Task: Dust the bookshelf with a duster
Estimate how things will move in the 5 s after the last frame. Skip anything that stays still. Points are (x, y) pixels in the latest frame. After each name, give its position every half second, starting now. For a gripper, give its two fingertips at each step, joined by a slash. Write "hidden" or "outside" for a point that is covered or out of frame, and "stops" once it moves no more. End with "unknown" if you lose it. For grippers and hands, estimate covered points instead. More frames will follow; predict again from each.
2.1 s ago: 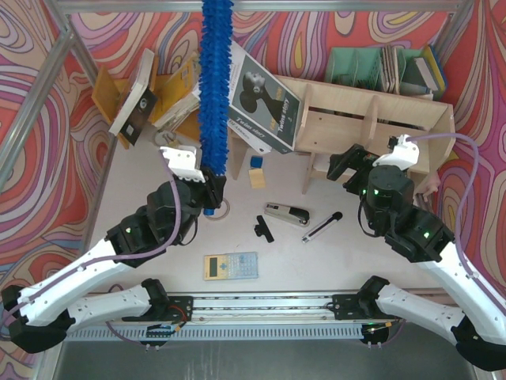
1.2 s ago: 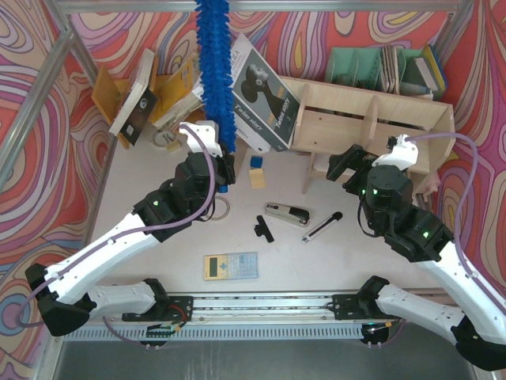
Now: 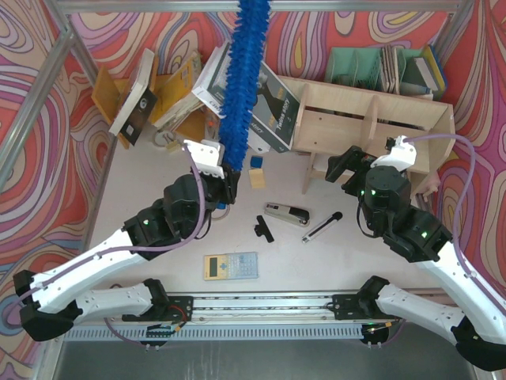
blue fluffy duster: (241, 93) (280, 103) (285, 109) (291, 115) (294, 118) (289, 112) (285, 106) (285, 100) (235, 94) (178, 88) (172, 87)
robot's left gripper: (231, 169)/(240, 171) (248, 185)/(256, 188) (249, 182)/(257, 186) (246, 186)/(254, 189) (261, 195)/(268, 198) (242, 174)/(250, 176) (251, 179)/(260, 181) (264, 186)/(271, 188) (243, 179)/(252, 181) (210, 164)/(219, 163) (229, 159)/(236, 157)

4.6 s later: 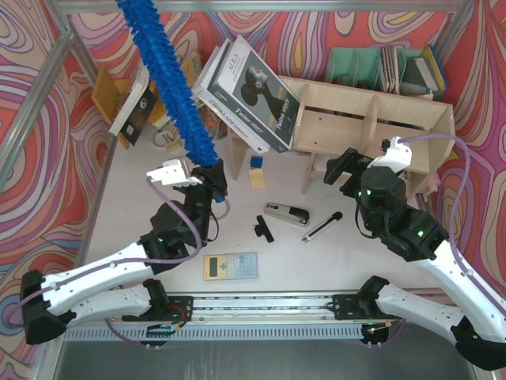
blue fluffy duster: (171, 85) (173, 88) (174, 90) (176, 91) (188, 104) (199, 116) (211, 130) (214, 140) (215, 142) (218, 164) (215, 156)
robot's left gripper: (213, 160)/(221, 158) (232, 159)/(240, 157) (238, 158)/(245, 156) (229, 161)/(236, 158) (219, 180)/(225, 178) (220, 199)/(228, 198) (217, 204)/(225, 203) (220, 211)/(227, 211) (209, 210)/(217, 211) (206, 229)/(213, 230) (204, 220)/(212, 221)
robot's right gripper: (332, 162)/(358, 171) (333, 162)/(360, 171) (333, 162)/(360, 171) (333, 162)/(360, 171) (332, 163)/(360, 171) (332, 163)/(359, 172) (331, 164)/(358, 173) (331, 164)/(358, 173) (330, 164)/(357, 173) (329, 167)/(356, 175) (323, 178)/(353, 181)

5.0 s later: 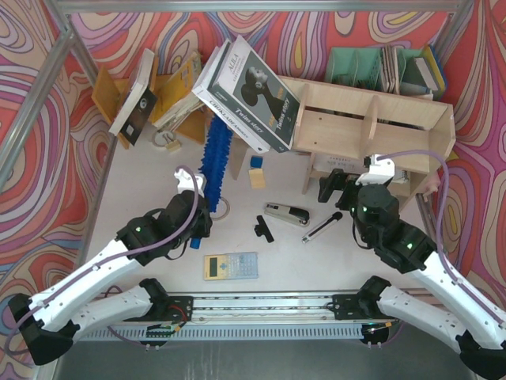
blue fluffy duster: (215, 155) (214, 155) (215, 160) (217, 168) (219, 177) (215, 169) (211, 161) (209, 158) (220, 183) (221, 194) (220, 192)
robot's left gripper: (204, 221)/(212, 222) (202, 225)/(210, 226) (202, 233)/(210, 234) (197, 220)/(205, 221) (205, 240)/(213, 241) (206, 223)/(213, 224) (211, 239)/(218, 239) (204, 222)/(211, 222) (209, 245)/(217, 245) (208, 250)/(215, 250) (207, 227)/(214, 227)
robot's right gripper: (323, 179)/(353, 181) (323, 184)/(353, 183) (329, 180)/(360, 178) (329, 180)/(360, 177) (330, 179)/(362, 176) stops

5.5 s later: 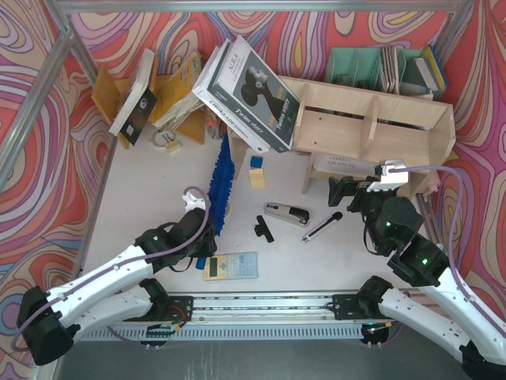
blue fluffy duster: (220, 189) (215, 175) (210, 160) (208, 151) (217, 171) (209, 153) (219, 170) (221, 182) (212, 156) (189, 137) (131, 99)
robot's left gripper: (209, 246)/(216, 247) (205, 237)/(212, 237) (203, 224)/(211, 224) (203, 222)/(211, 222) (208, 235)/(215, 235) (205, 221)/(212, 221) (216, 232)/(223, 232) (214, 243)/(221, 242) (208, 224)/(215, 224) (191, 213)/(198, 213) (158, 195)/(167, 193)

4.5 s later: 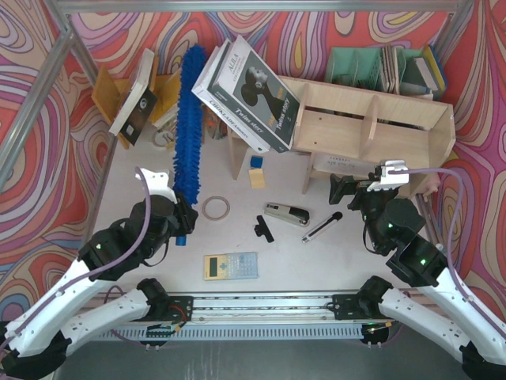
blue fluffy duster: (188, 136) (128, 97) (161, 73) (248, 85) (298, 114) (315, 132) (347, 145) (318, 150) (303, 166) stops
robot's left gripper: (189, 212)/(197, 212) (155, 194)/(164, 192) (176, 168)/(185, 168) (248, 179)/(256, 181) (284, 197)/(293, 198) (294, 209)/(302, 210) (315, 222)/(323, 225) (290, 228)/(298, 231) (276, 242)/(284, 244) (269, 244)/(278, 247) (272, 237)/(281, 240)
robot's right gripper: (333, 174)/(366, 172) (337, 175)/(370, 173) (342, 165)/(375, 165) (361, 152)/(394, 158) (356, 153)/(389, 158) (354, 155)/(388, 161) (356, 156)/(389, 162) (355, 158)/(387, 164) (353, 159)/(385, 165) (348, 159)/(381, 165) (348, 160)/(381, 166)

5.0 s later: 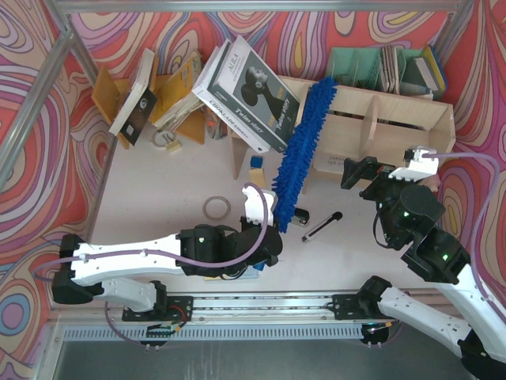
blue fluffy duster: (300, 165) (303, 166) (305, 168) (309, 172) (330, 177) (325, 176) (326, 176) (327, 177) (322, 187) (312, 202) (314, 202)
robot's left gripper: (272, 237)/(281, 240) (272, 243)/(280, 246) (275, 241)/(283, 243) (277, 242)/(286, 245) (292, 246)/(300, 250) (284, 243)/(292, 246) (288, 237)/(296, 241) (287, 245)/(295, 249) (282, 252)/(289, 256) (262, 269)/(269, 274) (263, 264)/(270, 270)

